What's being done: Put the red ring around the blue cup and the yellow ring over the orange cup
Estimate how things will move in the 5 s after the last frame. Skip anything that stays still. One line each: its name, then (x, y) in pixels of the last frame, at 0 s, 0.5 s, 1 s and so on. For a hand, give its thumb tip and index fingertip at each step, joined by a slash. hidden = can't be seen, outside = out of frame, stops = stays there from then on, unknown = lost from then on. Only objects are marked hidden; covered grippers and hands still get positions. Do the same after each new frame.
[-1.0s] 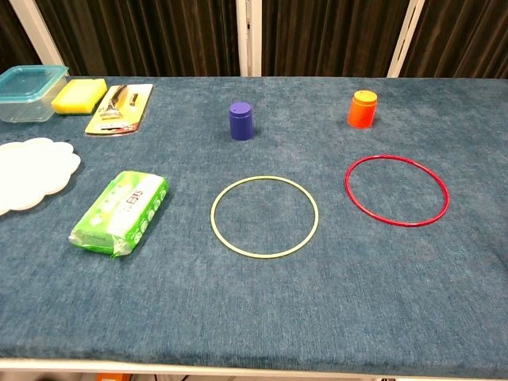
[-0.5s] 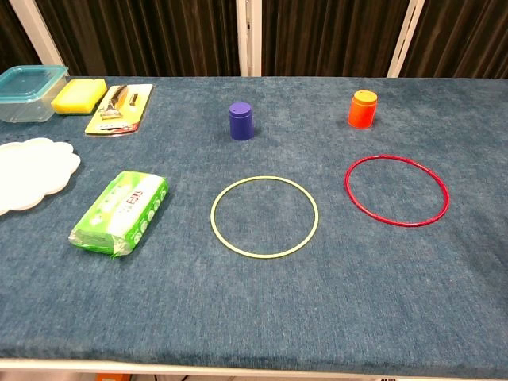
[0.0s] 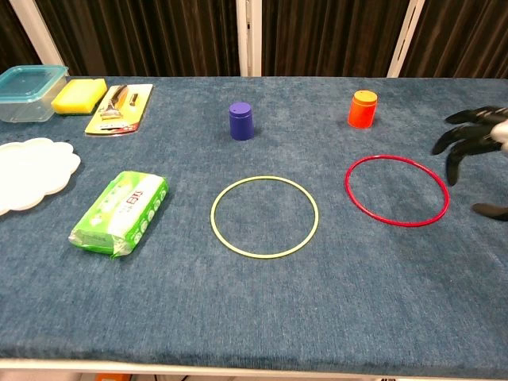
red ring: (396, 190) (396, 190) (391, 192) (407, 164) (382, 130) (299, 110) (259, 133) (247, 143) stops
yellow ring: (264, 217) (264, 217) (264, 217) (264, 217) (264, 217) (264, 217) (264, 217) (264, 217) (264, 217) (265, 217) (271, 201)
robot hand: (474, 208)/(452, 183) (447, 220)/(431, 205) (432, 223)/(425, 217) (429, 213)/(426, 211) (415, 172)/(410, 168) (341, 125)/(333, 114) (298, 137)/(279, 103) (326, 170)/(294, 136) (345, 213)/(314, 190) (329, 232)/(312, 222) (317, 232)/(311, 228)

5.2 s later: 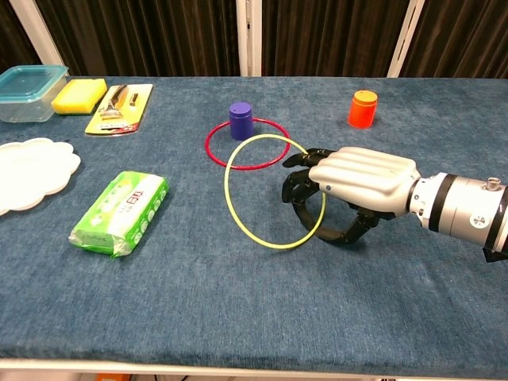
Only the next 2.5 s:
yellow ring: (275, 191) (315, 113) (373, 71) (371, 79) (375, 103) (380, 117)
robot hand: (315, 231)/(311, 228) (350, 163)/(345, 158) (396, 115)/(393, 110) (393, 121)/(388, 113) (403, 139)/(392, 116) (411, 134)/(398, 110)

